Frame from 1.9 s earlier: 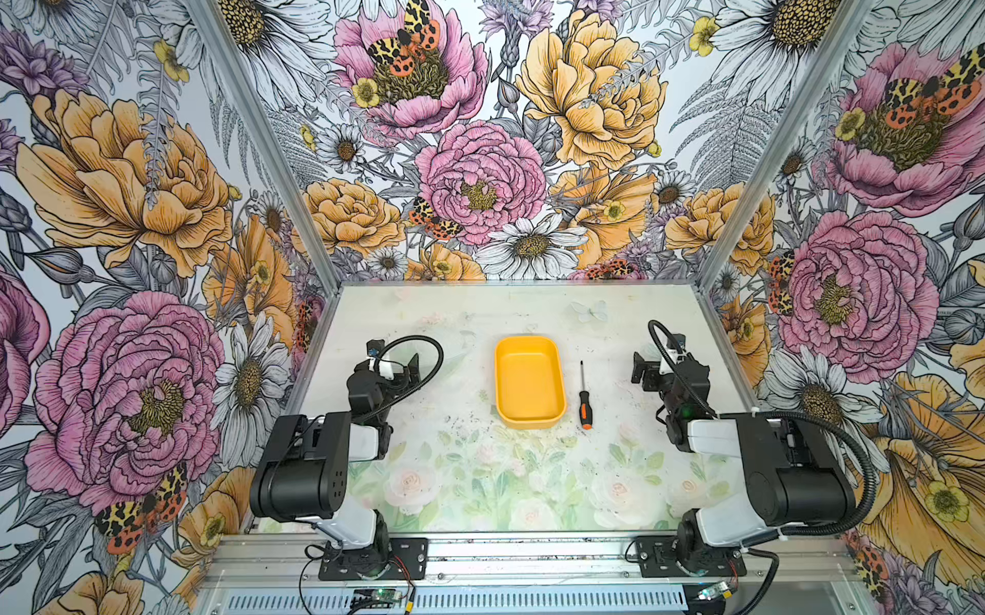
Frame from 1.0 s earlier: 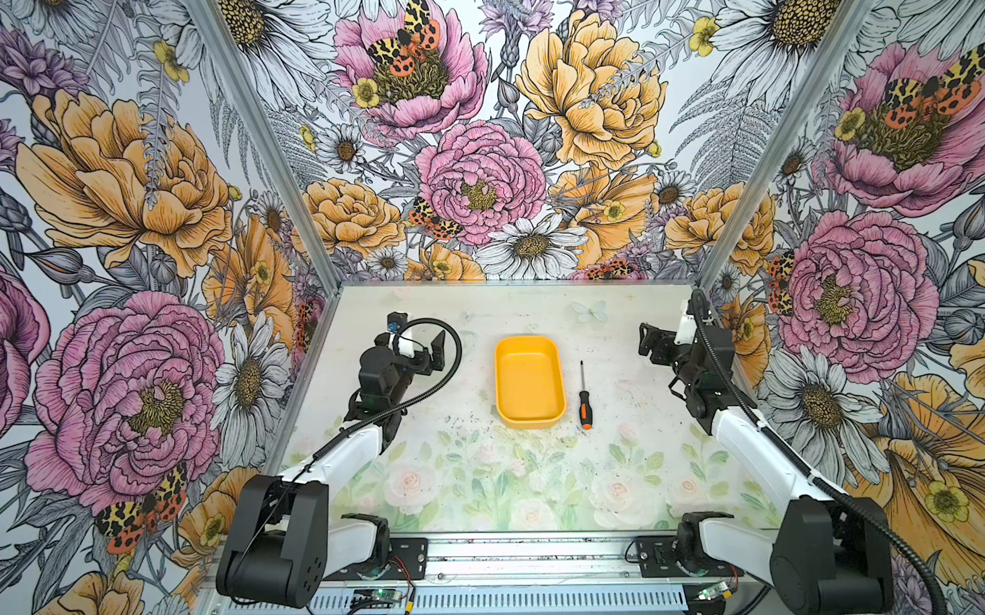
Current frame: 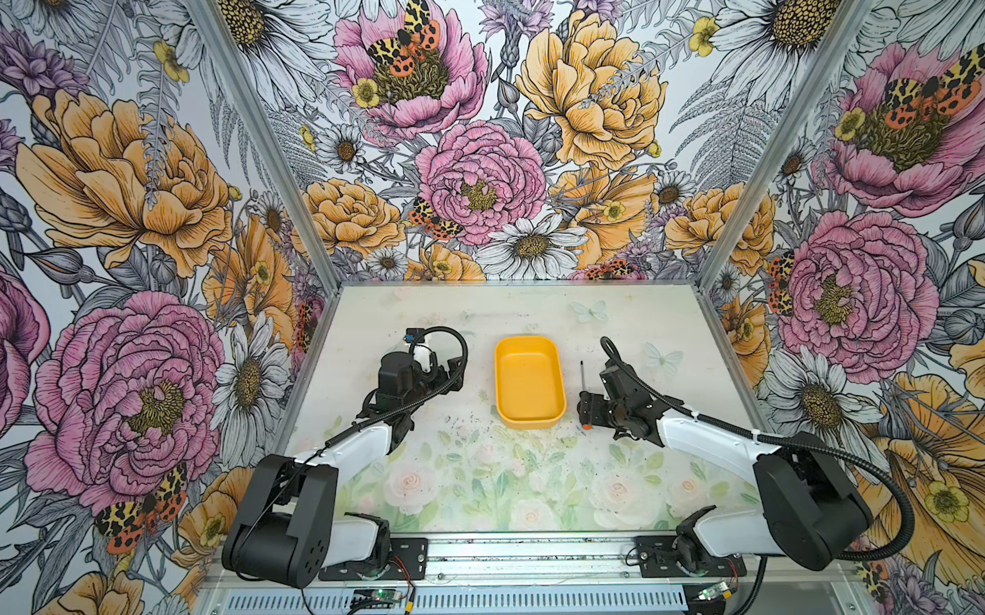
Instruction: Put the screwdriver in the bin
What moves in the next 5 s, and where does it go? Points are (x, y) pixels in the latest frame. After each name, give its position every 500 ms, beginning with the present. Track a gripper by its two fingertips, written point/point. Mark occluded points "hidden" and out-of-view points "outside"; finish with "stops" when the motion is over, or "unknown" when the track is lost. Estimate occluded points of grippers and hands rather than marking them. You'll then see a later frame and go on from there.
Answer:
screwdriver with black and orange handle: (585, 400) (585, 400) (585, 400) (588, 399) (595, 378) (579, 332) (553, 351) (544, 370) (541, 376) (535, 380) (533, 381)
right gripper: (579, 409)/(586, 394) (574, 418)/(580, 399) (579, 421)/(584, 404) (581, 419)/(588, 408) (587, 394)/(598, 386) (569, 352)/(582, 344) (542, 368)/(555, 363) (531, 389)/(544, 385) (527, 396)/(541, 391) stops

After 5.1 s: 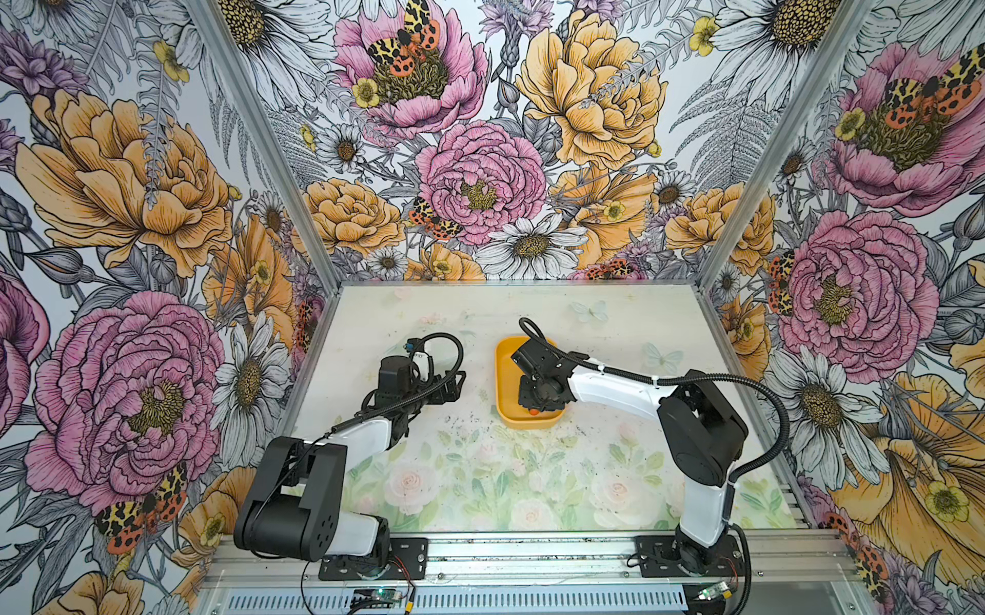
left gripper: (463, 372)/(443, 366) (463, 374)/(443, 366) (463, 374)/(443, 366) (463, 374)/(443, 366) (463, 374)/(443, 366) (463, 374)/(443, 366) (463, 374)/(443, 366) (463, 374)/(443, 366) (460, 373)/(440, 366) (439, 366)/(416, 363) (418, 360)/(391, 360)
right gripper: (523, 401)/(537, 397) (522, 403)/(536, 398) (520, 404)/(536, 400) (520, 406)/(536, 401) (520, 407)/(536, 403) (520, 407)/(536, 403) (520, 408)/(536, 402) (518, 408)/(536, 397) (525, 402)/(541, 386) (581, 383)/(601, 374) (638, 364)/(662, 362)

